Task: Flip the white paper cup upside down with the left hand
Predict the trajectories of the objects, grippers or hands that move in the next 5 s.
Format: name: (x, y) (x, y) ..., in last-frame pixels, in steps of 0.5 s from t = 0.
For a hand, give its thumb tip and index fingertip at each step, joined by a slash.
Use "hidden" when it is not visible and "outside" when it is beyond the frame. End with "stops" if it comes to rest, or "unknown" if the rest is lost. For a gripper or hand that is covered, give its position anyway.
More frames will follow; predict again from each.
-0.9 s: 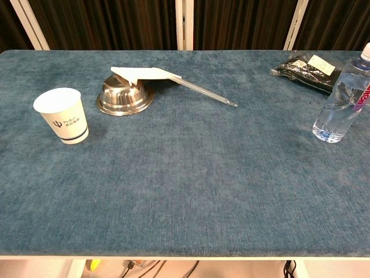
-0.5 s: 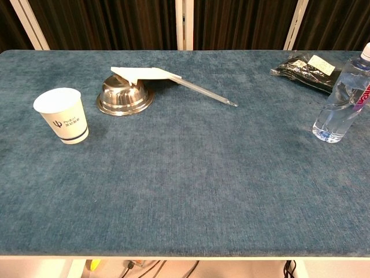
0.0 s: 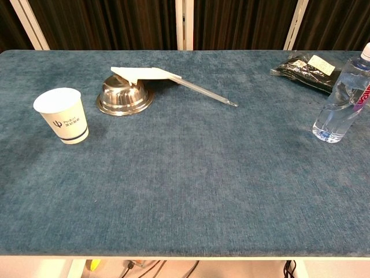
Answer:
white paper cup: (64, 115) (64, 115) (64, 115) (64, 115) (65, 114) (77, 113) (100, 115) (115, 122) (116, 126) stops
left robot hand: outside (6, 134)/(58, 57) (37, 134)/(93, 74) (48, 136)/(99, 90) (49, 131)/(88, 98) (66, 127)/(92, 97) (93, 131)/(108, 97) (111, 140)/(120, 106) (109, 145)/(124, 107) (110, 139)/(130, 93) (109, 147)/(145, 106)

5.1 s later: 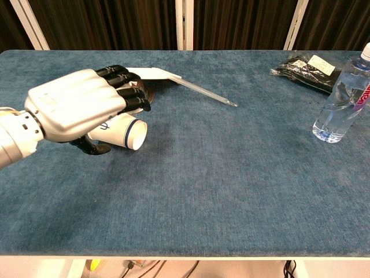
white paper cup: (116, 126) (116, 126) (116, 126) (116, 123) (132, 96) (102, 102) (90, 110) (92, 116) (89, 119) stops
left robot hand: (109, 149)/(149, 109) (117, 151)/(158, 120) (116, 153)/(147, 129) (124, 148)/(147, 123) (147, 111)/(158, 72) (113, 105)/(114, 74) (99, 108)/(96, 81) (99, 116)/(98, 86) (88, 109)/(89, 68) (71, 93)/(71, 37) outside

